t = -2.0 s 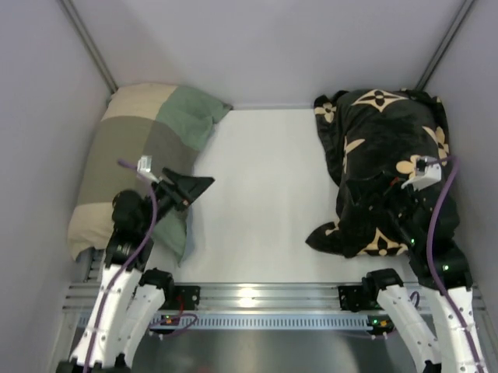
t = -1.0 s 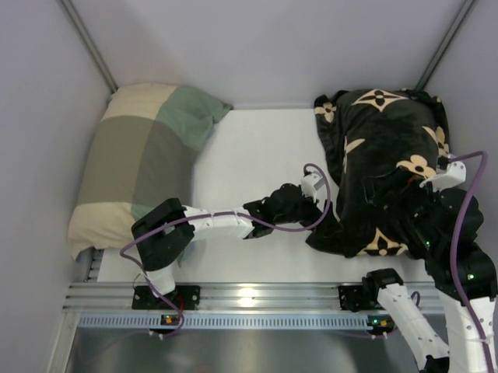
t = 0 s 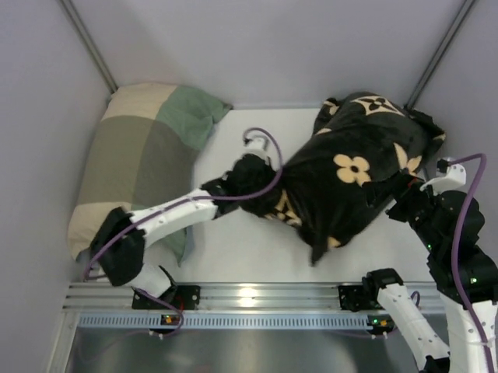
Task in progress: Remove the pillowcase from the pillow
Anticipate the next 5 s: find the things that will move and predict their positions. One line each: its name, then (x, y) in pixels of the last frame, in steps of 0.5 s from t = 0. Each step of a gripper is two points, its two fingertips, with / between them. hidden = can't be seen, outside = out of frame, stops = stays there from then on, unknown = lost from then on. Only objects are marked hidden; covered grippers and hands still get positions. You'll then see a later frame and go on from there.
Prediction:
black floral pillowcase: (349, 171) (273, 176) (272, 176) (272, 176) (272, 176) (272, 172) (294, 198) (303, 209) (305, 206) (300, 194) (287, 192)
robot's left gripper: (278, 179)/(278, 179) (240, 171)/(268, 172) (215, 200)/(242, 203) (207, 221)/(234, 218) (203, 233)/(229, 226) (219, 213)/(219, 213) (218, 208)/(218, 208) (238, 148)/(238, 148) (212, 148)/(236, 146) (272, 202)/(284, 205) (235, 180)/(248, 181)
robot's right gripper: (365, 182)/(393, 191) (343, 192)/(369, 203) (342, 195)/(364, 209) (344, 182)/(361, 199) (344, 182)/(355, 193) (345, 187)/(346, 188) (366, 171)/(367, 172) (356, 146)/(359, 149) (351, 149)/(374, 160) (349, 178)/(373, 189) (292, 211)/(307, 208)

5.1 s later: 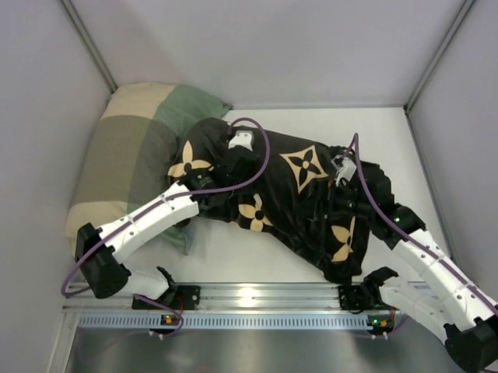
black floral pillowcase: (284, 191) (281, 189) (280, 189) (280, 189) (278, 188) (277, 188) (275, 189) (263, 186) (262, 188) (266, 192) (265, 193)
robot's left gripper: (244, 181)/(259, 182) (301, 188)/(318, 196) (312, 186)/(331, 195) (312, 186)/(330, 193) (295, 184)/(295, 184) (285, 190)/(285, 190) (286, 190)/(286, 190) (245, 165)/(245, 165) (226, 168)/(226, 168) (296, 180)/(311, 189) (312, 203)/(331, 216)
robot's right gripper: (294, 210)/(311, 207) (349, 182)/(377, 194) (344, 200)/(369, 212) (342, 200)/(366, 212) (335, 202)/(358, 211) (313, 199)/(336, 208) (301, 201)/(325, 207) (326, 221)/(326, 222) (329, 223)/(329, 223) (332, 229)/(333, 229) (335, 231)/(335, 231)

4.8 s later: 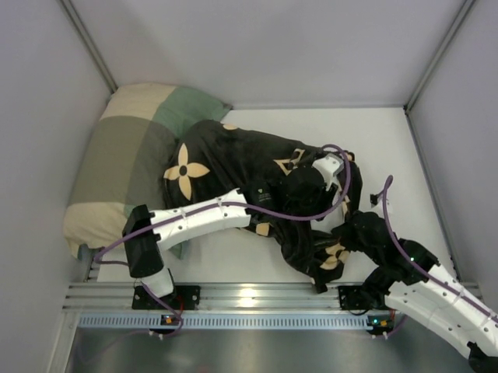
black floral pillowcase: (265, 193) (265, 193) (265, 194) (263, 189) (259, 179) (258, 179) stops
white pillow: (269, 188) (269, 189) (269, 190) (267, 185) (262, 175) (261, 174) (261, 173) (261, 172) (262, 172) (263, 169) (264, 173)
robot's left gripper: (321, 201)/(331, 209) (308, 207)/(329, 222) (313, 219)/(313, 219) (314, 193)/(314, 193) (305, 173)/(305, 173) (301, 176)/(301, 176) (303, 171)/(303, 171) (307, 165)/(307, 165) (307, 157)/(307, 157) (308, 148)/(308, 148) (305, 158)/(305, 158)
robot's right gripper: (334, 230)/(334, 231) (335, 231)/(336, 231) (337, 233)/(338, 233) (329, 230)/(330, 230) (310, 222)/(311, 222) (297, 231)/(298, 231) (298, 225)/(316, 230) (298, 225)/(298, 225) (302, 225)/(303, 225) (305, 218)/(305, 218) (312, 222)/(312, 222)

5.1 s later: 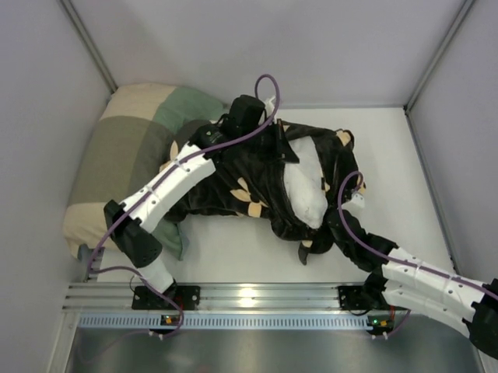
black floral pillowcase: (258, 176) (257, 173) (254, 178) (252, 183) (253, 182) (254, 180) (238, 190) stops
white pillow: (265, 174) (263, 174) (262, 181) (261, 186) (263, 186) (268, 186) (263, 199) (268, 200) (274, 202) stops
robot's left gripper: (297, 159)/(297, 159) (264, 165)/(264, 165) (264, 180)/(264, 180) (270, 188)/(270, 188) (265, 194)/(265, 194) (248, 202)/(248, 202) (264, 206)/(264, 206) (284, 206)/(299, 209) (241, 206)/(259, 209) (243, 241)/(261, 240) (273, 272)/(295, 280)
robot's right gripper: (311, 219)/(311, 219) (301, 203)/(314, 207) (315, 202)/(341, 204) (296, 192)/(324, 190) (348, 174)/(349, 174) (361, 172)/(362, 172) (339, 192)/(366, 198) (337, 211)/(362, 218) (326, 224)/(344, 229) (320, 233)/(335, 240) (325, 220)/(343, 226)

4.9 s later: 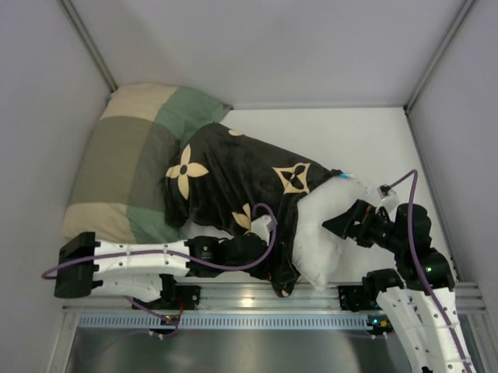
black floral pillowcase: (241, 190) (238, 185) (235, 179) (235, 179) (235, 179) (235, 179) (243, 183) (263, 191) (276, 194) (280, 191) (280, 187)
white pillow: (274, 202) (274, 193) (274, 183) (274, 182) (275, 181) (275, 183) (288, 188) (318, 198) (339, 205) stops
robot's left gripper: (271, 268)/(293, 275) (264, 264)/(289, 269) (270, 213)/(271, 213) (272, 210)/(273, 210) (273, 210)/(274, 210) (268, 219)/(269, 219) (271, 221)/(272, 221) (269, 221)/(270, 221) (276, 225)/(277, 226) (269, 194)/(293, 203) (319, 152)/(346, 168)
robot's right gripper: (324, 223)/(341, 229) (327, 220)/(346, 224) (328, 224)/(347, 228) (328, 231)/(348, 235) (324, 235)/(343, 240) (319, 229)/(331, 234) (345, 222)/(346, 222) (363, 238)/(364, 238) (395, 242)/(396, 242) (369, 242)/(370, 242) (366, 247)/(367, 247)

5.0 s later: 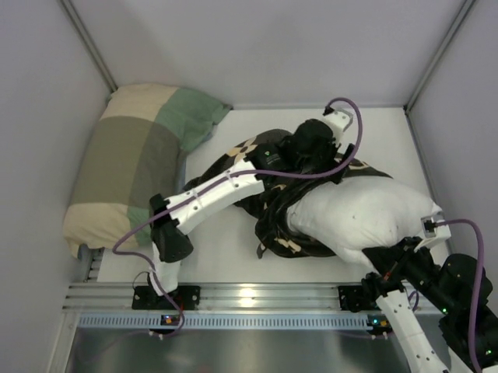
black floral pillowcase: (280, 186) (278, 185) (253, 211) (253, 227) (253, 225) (257, 225) (256, 229) (250, 245) (264, 247) (275, 244) (297, 242)
white pillow: (341, 208) (339, 208) (331, 209) (330, 217) (327, 213) (327, 212) (330, 216) (343, 233) (363, 236) (360, 229) (384, 229)
robot's left gripper: (319, 152)/(346, 169) (327, 163)/(330, 165) (271, 158)/(271, 158) (251, 188)/(278, 190) (227, 221)/(248, 219) (259, 240)/(284, 245) (265, 243)/(265, 243) (201, 233)/(201, 233) (209, 237)/(210, 237) (228, 240)/(257, 251) (219, 249)/(246, 260)
robot's right gripper: (366, 247)/(367, 247) (364, 249)/(365, 249) (400, 247)/(401, 247) (393, 247)/(394, 247) (390, 234)/(391, 235) (387, 236)/(388, 236) (389, 237)/(390, 237) (429, 239)/(430, 239) (457, 248)/(458, 249) (439, 233)/(440, 233) (472, 236)/(473, 237)

